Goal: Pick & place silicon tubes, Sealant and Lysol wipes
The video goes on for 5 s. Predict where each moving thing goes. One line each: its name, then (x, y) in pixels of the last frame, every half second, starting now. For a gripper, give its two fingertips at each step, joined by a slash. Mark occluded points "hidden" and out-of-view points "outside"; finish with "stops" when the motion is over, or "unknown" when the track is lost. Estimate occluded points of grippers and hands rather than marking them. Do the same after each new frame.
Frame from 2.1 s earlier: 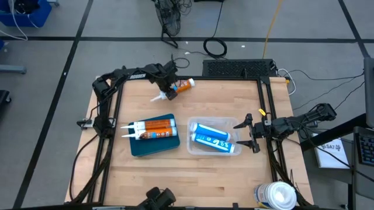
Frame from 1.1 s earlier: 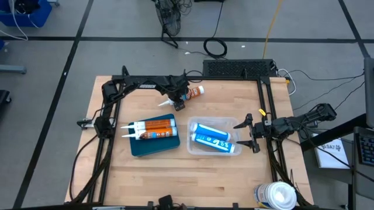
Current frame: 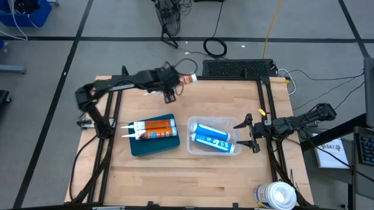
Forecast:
orange sealant tube with white nozzle: (172, 85) (148, 100) (141, 133) (139, 151) (141, 152) (148, 150) (150, 147) (153, 144) stops
robot's left gripper: (171, 81)/(174, 88) (149, 98)/(154, 104) (137, 134)/(142, 140) (134, 150)/(138, 157) (137, 150)/(141, 158) (146, 148)/(149, 155) (150, 140)/(156, 152) (164, 121)/(168, 132) (147, 92)/(152, 102) (133, 94)/(137, 102) (137, 105)/(139, 115)

